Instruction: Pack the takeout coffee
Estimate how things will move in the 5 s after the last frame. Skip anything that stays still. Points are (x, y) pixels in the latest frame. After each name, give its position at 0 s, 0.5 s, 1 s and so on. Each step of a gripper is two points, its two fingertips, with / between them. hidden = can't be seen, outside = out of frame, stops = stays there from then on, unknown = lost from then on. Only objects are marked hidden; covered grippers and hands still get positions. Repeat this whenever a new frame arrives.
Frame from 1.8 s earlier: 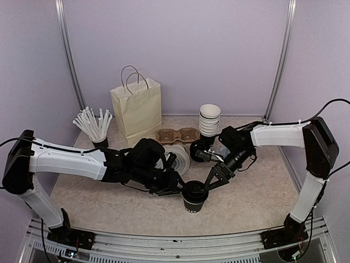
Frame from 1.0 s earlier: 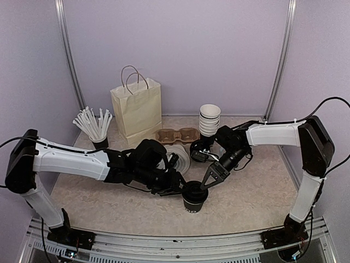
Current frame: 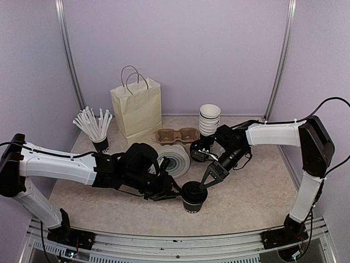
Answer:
robot's left gripper: (176, 196)/(183, 193) (181, 199)/(185, 197) (186, 202)/(189, 201) (185, 205)/(188, 203) (183, 206)/(186, 203) (186, 202)/(194, 200) (180, 192)/(192, 192) (178, 188)/(190, 188) (174, 178)/(187, 178) (154, 163)/(166, 160) (178, 188)/(186, 185)
robot's right gripper: (201, 189)/(202, 188) (201, 189)/(202, 188) (200, 189)/(200, 188) (200, 189)/(200, 188) (199, 189)/(200, 188) (199, 187)/(200, 185) (201, 186)/(201, 182) (202, 186)/(202, 181) (202, 180)/(202, 173) (204, 179)/(200, 164) (212, 179)/(213, 170)

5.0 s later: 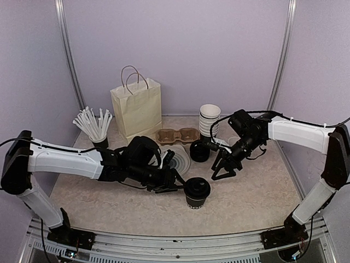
black paper cup with lid: (197, 193) (197, 193) (199, 195) (199, 195) (203, 195) (205, 195) (206, 194) (206, 195) (205, 195) (227, 163) (257, 132)
robot's left gripper: (178, 188)/(186, 185) (181, 189)/(187, 186) (182, 190)/(187, 188) (184, 193)/(187, 192) (186, 189)/(191, 188) (187, 185)/(198, 185) (171, 168)/(183, 165) (166, 170)/(179, 167) (166, 170)/(178, 167) (170, 166)/(182, 162) (173, 166)/(185, 163)
robot's right gripper: (212, 179)/(213, 170) (206, 184)/(205, 175) (203, 191)/(202, 181) (201, 193)/(202, 185) (203, 192)/(203, 184) (205, 187)/(205, 174) (212, 189)/(207, 170) (212, 198)/(205, 180) (209, 198)/(204, 181) (229, 158)/(229, 144) (266, 124)/(273, 116)

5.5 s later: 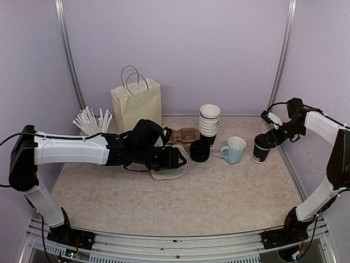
black paper cup, white inside: (209, 118) (209, 118) (209, 118) (209, 118) (209, 118) (210, 118) (213, 109) (218, 89) (209, 138) (197, 187) (192, 190)
robot's left gripper: (173, 164)/(186, 162) (174, 166)/(186, 164) (165, 161)/(180, 160) (165, 163)/(179, 162) (166, 167)/(181, 166) (167, 167)/(181, 166) (167, 169)/(181, 168) (167, 161)/(182, 160) (154, 148)/(168, 147) (152, 145)/(166, 143) (152, 145)/(167, 144)
robot's right gripper: (262, 143)/(271, 137) (259, 147)/(271, 140) (244, 115)/(252, 104) (211, 113)/(214, 103) (206, 116)/(208, 110) (207, 117)/(207, 116) (211, 108)/(211, 108) (216, 91)/(216, 91) (216, 128)/(216, 128) (199, 192)/(199, 192) (193, 193)/(193, 192)

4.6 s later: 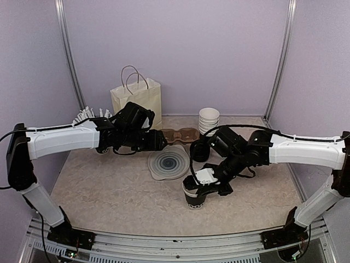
black plastic lid: (200, 148) (200, 148) (200, 148) (200, 148) (200, 148) (200, 149) (200, 149) (200, 147) (195, 132) (198, 130) (200, 130)
robot's left gripper: (152, 145)/(166, 143) (153, 145)/(167, 144) (154, 145)/(168, 144) (155, 146)/(169, 145) (156, 150)/(169, 148) (155, 151)/(169, 150) (156, 151)/(169, 149) (156, 151)/(169, 150) (172, 139)/(186, 151) (181, 125)/(196, 144) (189, 125)/(203, 144)
robot's right gripper: (198, 195)/(198, 195) (193, 195)/(192, 191) (199, 146)/(199, 140) (207, 154)/(210, 148) (207, 147)/(210, 143) (204, 144)/(206, 142) (203, 147)/(206, 144) (203, 143)/(204, 142) (196, 129)/(196, 128) stops

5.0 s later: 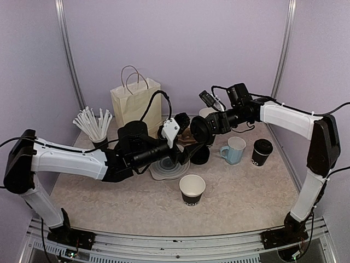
black plastic lid: (200, 130) (201, 130) (200, 134) (192, 157) (191, 182) (191, 180) (193, 182) (196, 183) stops
robot's left gripper: (189, 125)/(203, 144) (192, 126)/(205, 144) (193, 129)/(205, 145) (182, 154)/(192, 169) (181, 177)/(192, 190) (182, 175)/(193, 188) (185, 177)/(196, 189) (187, 177)/(198, 189) (188, 177)/(203, 193) (172, 165)/(189, 169) (178, 180)/(191, 181)
robot's right gripper: (195, 131)/(195, 131) (195, 131)/(195, 131) (200, 132)/(198, 130) (219, 142)/(219, 138) (217, 169)/(217, 165) (215, 173)/(214, 169) (215, 174)/(214, 170) (215, 174)/(214, 171) (215, 175)/(215, 171) (216, 181)/(216, 179) (212, 188)/(211, 187)

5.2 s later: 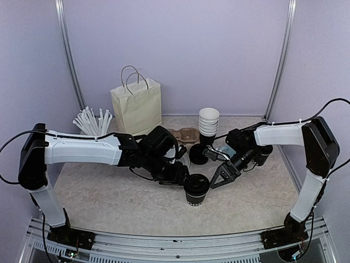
robot's left gripper: (180, 184)/(192, 184) (185, 184)/(196, 184) (187, 183)/(198, 183) (188, 182)/(198, 183) (187, 181)/(198, 182) (184, 182)/(201, 185) (180, 178)/(197, 181) (179, 188)/(191, 188) (182, 186)/(193, 186) stops
robot's right gripper: (211, 187)/(210, 187) (209, 187)/(209, 187) (208, 186)/(207, 187) (206, 188)/(207, 190) (205, 189)/(206, 190) (204, 180)/(204, 179) (204, 179)/(204, 178) (203, 181)/(203, 181) (202, 184)/(202, 184) stops

